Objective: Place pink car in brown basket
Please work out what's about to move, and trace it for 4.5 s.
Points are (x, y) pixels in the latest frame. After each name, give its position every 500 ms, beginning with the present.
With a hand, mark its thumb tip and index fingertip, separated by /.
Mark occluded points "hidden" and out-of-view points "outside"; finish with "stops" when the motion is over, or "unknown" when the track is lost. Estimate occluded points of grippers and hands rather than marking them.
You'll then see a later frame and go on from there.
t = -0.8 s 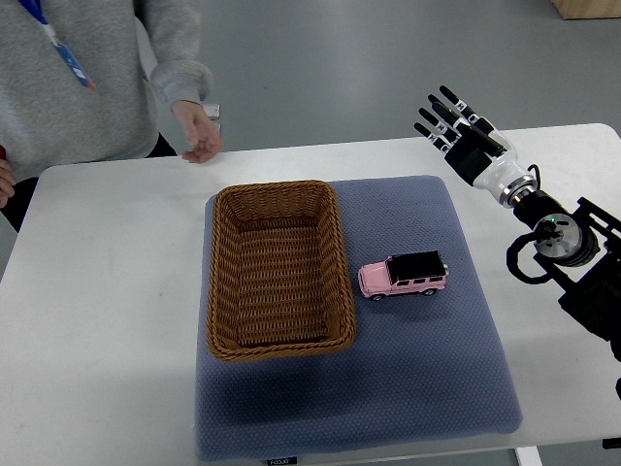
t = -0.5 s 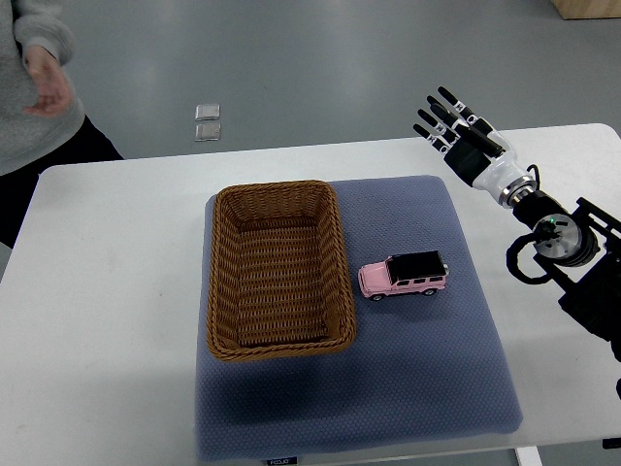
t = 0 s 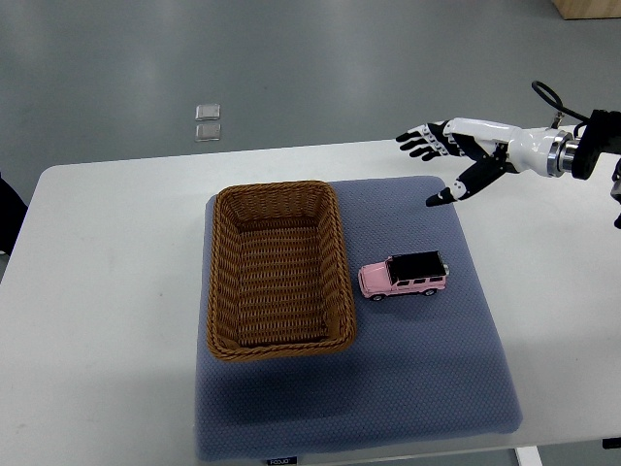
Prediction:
pink toy car: (404, 276) (404, 276) (404, 276) (404, 276) (409, 264) (400, 230) (371, 186) (336, 214) (301, 242) (279, 259)
black and white robot hand: (428, 203)/(400, 148) (457, 266)/(406, 215) (441, 288)/(393, 236) (427, 298)/(386, 254) (426, 280)/(391, 245) (417, 243)/(383, 210) (391, 194)/(356, 159) (363, 199)/(328, 155) (335, 205)/(300, 152) (346, 137)/(340, 94)

